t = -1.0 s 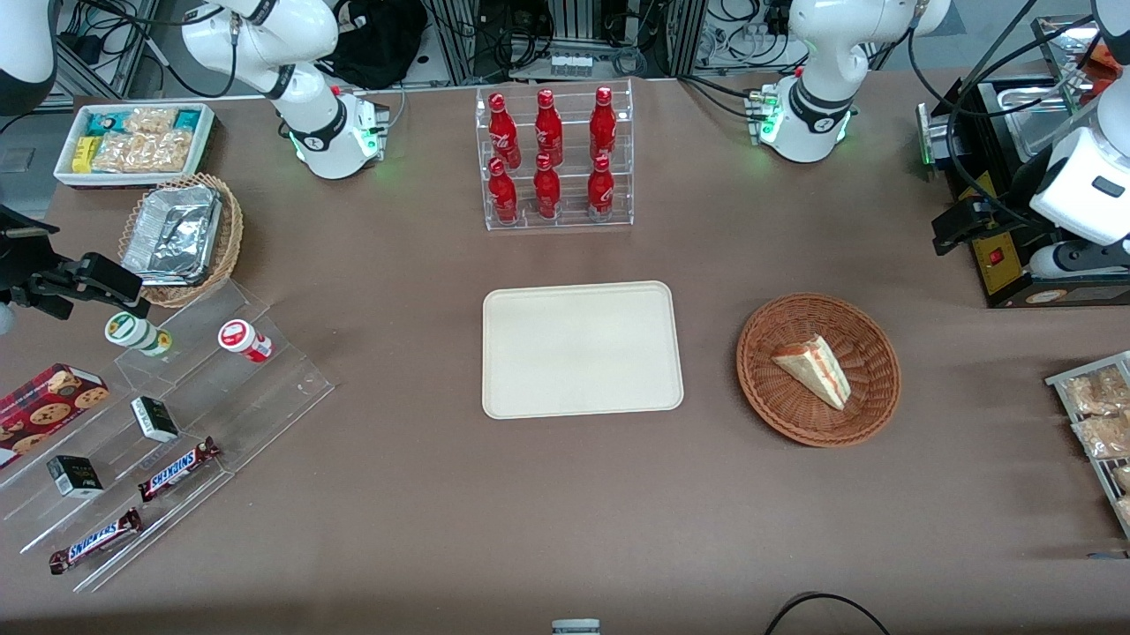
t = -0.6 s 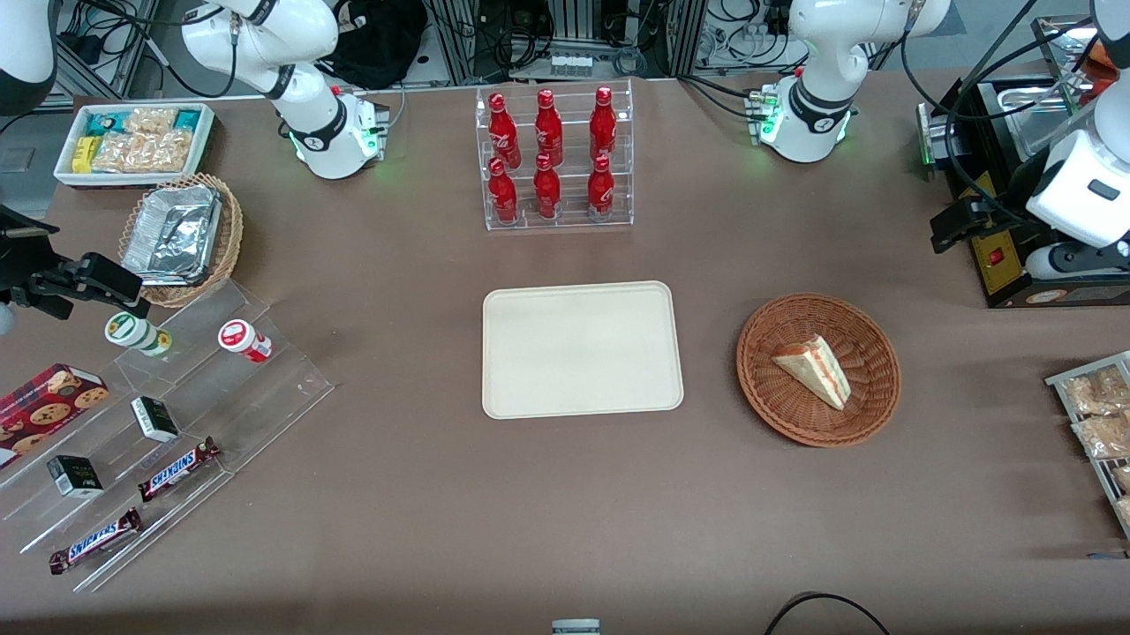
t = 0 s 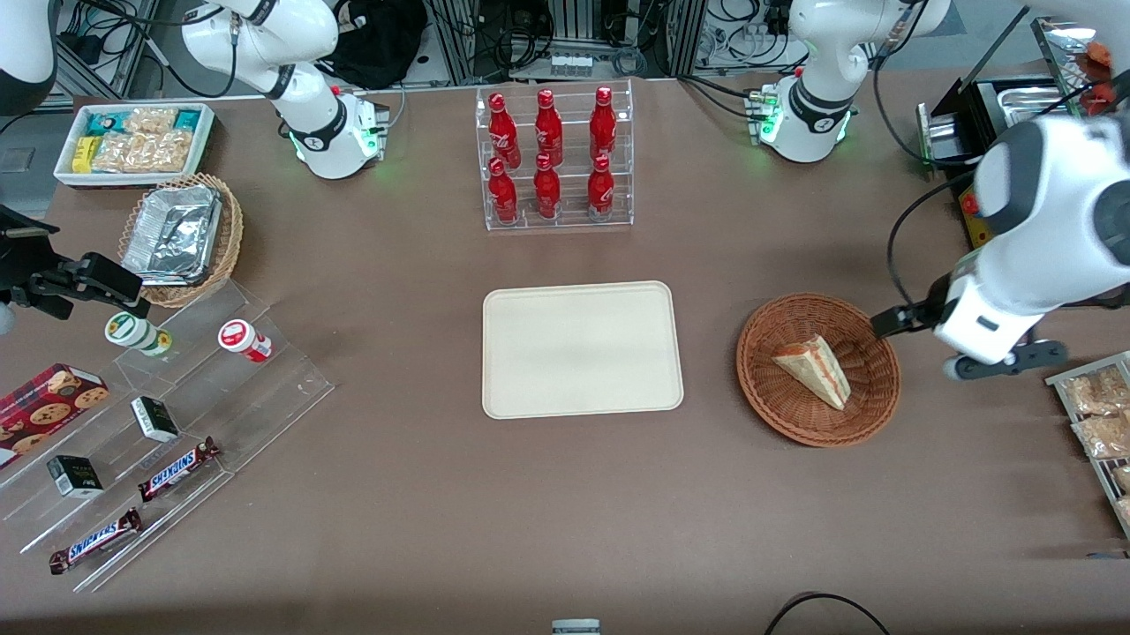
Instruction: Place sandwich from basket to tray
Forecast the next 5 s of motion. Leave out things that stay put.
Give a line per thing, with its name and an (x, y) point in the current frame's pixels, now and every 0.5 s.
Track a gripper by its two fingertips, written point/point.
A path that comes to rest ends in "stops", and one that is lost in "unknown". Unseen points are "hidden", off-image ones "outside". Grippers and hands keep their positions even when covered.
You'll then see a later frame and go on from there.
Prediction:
triangular sandwich: (814, 369) (814, 369) (815, 370) (815, 371) (817, 373) (824, 379) (768, 362) (679, 347) (619, 340) (582, 337) (579, 341)
gripper: (879, 334)/(937, 321) (836, 365)/(867, 330) (820, 358)/(849, 323) (808, 367)/(837, 333) (800, 368)/(821, 342) (820, 365)/(825, 359) (785, 341)/(791, 336) (668, 302)/(675, 299) (598, 304)/(605, 303) (579, 302)/(586, 302) (579, 306)/(586, 306)

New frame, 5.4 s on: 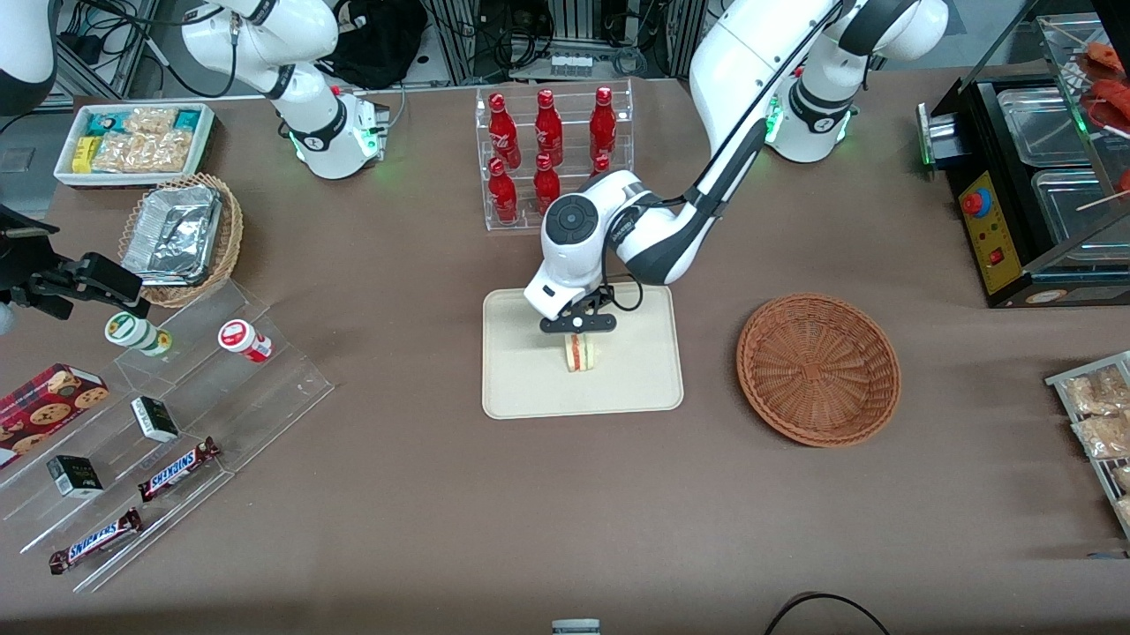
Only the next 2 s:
gripper: (574, 313)/(582, 313) (566, 313)/(600, 310) (633, 296)/(688, 279) (784, 266)/(848, 245) (903, 247)/(974, 236)

